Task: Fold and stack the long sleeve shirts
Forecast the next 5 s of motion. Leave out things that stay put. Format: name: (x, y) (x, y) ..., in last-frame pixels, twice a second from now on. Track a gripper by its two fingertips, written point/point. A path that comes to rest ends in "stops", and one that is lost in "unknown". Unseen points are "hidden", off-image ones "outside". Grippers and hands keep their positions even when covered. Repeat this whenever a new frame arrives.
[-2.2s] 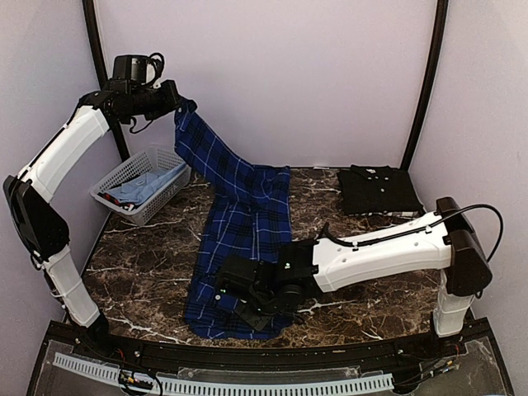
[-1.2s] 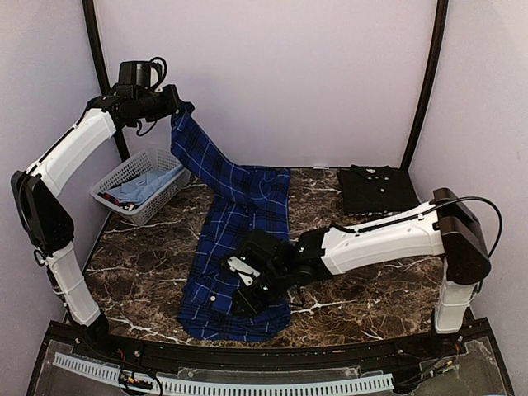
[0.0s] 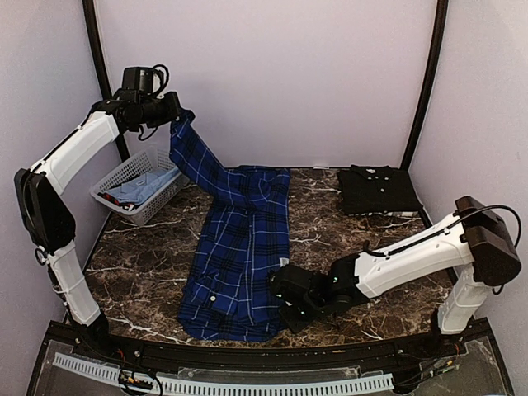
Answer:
blue plaid long sleeve shirt: (237, 238) (237, 239) (239, 242) (243, 252) (244, 257) (244, 257) (244, 257) (244, 257) (244, 257) (244, 257) (258, 254)
left gripper: (186, 113)/(185, 117) (188, 112)/(187, 116) (194, 120)/(193, 124) (218, 168)/(216, 172) (250, 248)/(246, 252) (262, 268)/(259, 271) (269, 278)/(264, 282) (265, 260)/(256, 265) (251, 231)/(241, 236) (232, 219)/(225, 222) (242, 219)/(237, 222)
right gripper: (280, 312)/(289, 328) (282, 321)/(289, 331) (279, 293)/(285, 302) (278, 222)/(281, 231) (269, 207)/(270, 216) (273, 211)/(276, 219) (276, 212)/(279, 219) (266, 203)/(268, 211) (252, 194)/(255, 201) (252, 197)/(255, 203) (270, 192)/(273, 197)

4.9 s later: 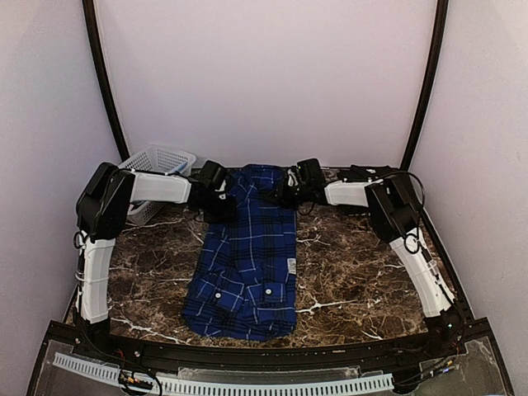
blue plaid long sleeve shirt: (250, 256) (268, 252) stops
left gripper: (235, 218)/(230, 220) (247, 219)/(242, 222) (247, 214)/(241, 218) (244, 207)/(236, 211) (241, 221)/(233, 227) (236, 252)/(230, 260) (232, 283)/(227, 293) (226, 294)/(222, 303) (220, 289)/(214, 294) (215, 284)/(208, 289) (221, 282)/(216, 290)
right gripper: (263, 194)/(266, 199) (279, 188)/(282, 193) (285, 182)/(288, 187) (290, 175)/(293, 182) (293, 197)/(297, 205) (295, 240)/(300, 249) (296, 283)/(303, 294) (303, 299)/(309, 308) (312, 294)/(318, 301) (323, 286)/(328, 294) (324, 290)/(328, 299)

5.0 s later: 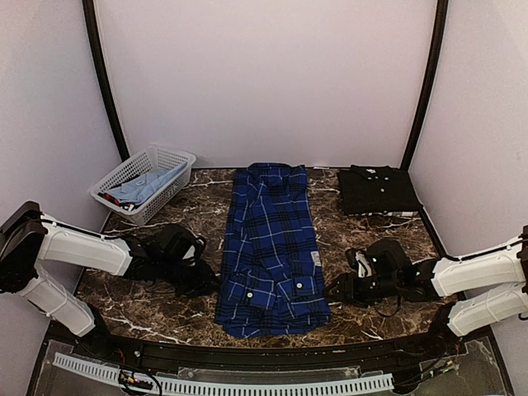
blue plaid long sleeve shirt: (271, 252) (271, 252) (271, 252) (271, 252) (271, 252) (271, 252) (271, 252) (271, 254) (269, 260) stops
left gripper: (221, 282)/(216, 290) (231, 285)/(226, 290) (240, 286)/(235, 290) (240, 286)/(235, 290) (237, 288)/(232, 292) (234, 289)/(231, 294) (233, 290)/(230, 294) (232, 294)/(229, 298) (227, 305)/(224, 309) (224, 305)/(222, 308) (224, 294)/(221, 298)
right gripper: (324, 290)/(328, 299) (323, 287)/(326, 297) (322, 288)/(325, 297) (319, 288)/(323, 297) (314, 288)/(318, 295) (311, 289)/(315, 295) (310, 292)/(313, 296) (310, 295)/(313, 298) (311, 295)/(314, 299) (309, 291)/(312, 294) (308, 288)/(310, 292)

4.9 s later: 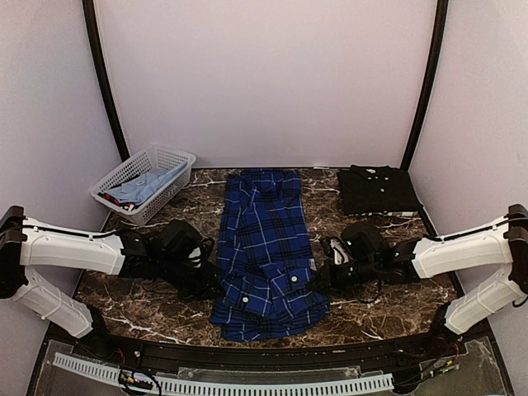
blue plaid long sleeve shirt: (266, 257) (266, 260) (266, 262) (265, 263) (263, 261) (263, 244) (262, 228) stops
left gripper: (225, 292)/(223, 295) (221, 302)/(217, 307) (221, 312)/(215, 318) (228, 325)/(223, 330) (220, 324)/(217, 327) (227, 282)/(224, 285) (233, 242)/(230, 246) (232, 238)/(230, 241) (235, 230)/(232, 235) (234, 230)/(230, 235) (232, 229)/(228, 234)
right gripper: (307, 285)/(309, 288) (310, 300)/(314, 305) (310, 314)/(316, 321) (307, 323)/(311, 330) (301, 314)/(304, 318) (296, 275)/(298, 279) (290, 239)/(293, 242) (291, 231)/(293, 235) (283, 224)/(288, 229) (292, 225)/(296, 231) (295, 224)/(299, 231)

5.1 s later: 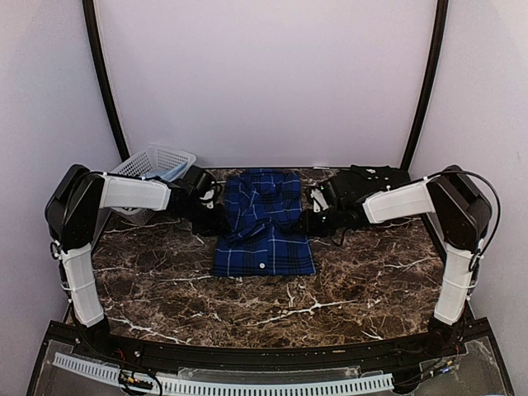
blue plaid long sleeve shirt: (263, 224) (263, 225) (263, 225) (263, 225) (263, 226) (264, 227) (264, 240) (264, 264) stops
left gripper: (231, 229)/(227, 233) (229, 219)/(224, 225) (227, 232)/(223, 237) (226, 230)/(222, 234) (226, 229)/(223, 233) (229, 236)/(226, 239) (225, 268)/(222, 272) (217, 314)/(213, 318) (226, 301)/(220, 308) (226, 308)/(219, 313) (220, 305)/(214, 310)
right gripper: (295, 224)/(299, 230) (295, 219)/(300, 226) (295, 219)/(299, 227) (293, 221)/(297, 227) (292, 224)/(295, 228) (295, 232)/(298, 235) (304, 264)/(307, 267) (313, 310)/(317, 315) (305, 299)/(312, 308) stops

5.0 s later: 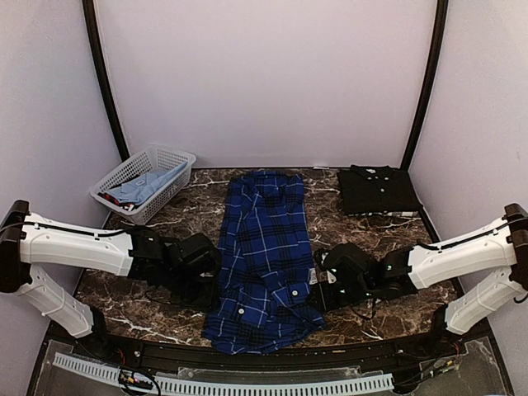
left gripper: (220, 304)/(214, 310) (220, 307)/(215, 311) (225, 295)/(221, 298) (230, 262)/(227, 265) (236, 237)/(233, 241) (230, 246)/(228, 249) (228, 250)/(225, 253) (229, 250)/(227, 253) (230, 250)/(228, 253) (229, 250)/(227, 253) (233, 248)/(231, 252)
right gripper: (306, 299)/(313, 309) (307, 299)/(312, 306) (307, 286)/(310, 291) (300, 259)/(303, 263) (290, 236)/(293, 240) (284, 220)/(289, 228) (281, 231)/(288, 243) (279, 255)/(287, 271) (277, 275)/(286, 293) (267, 263)/(276, 278) (254, 237)/(264, 255)

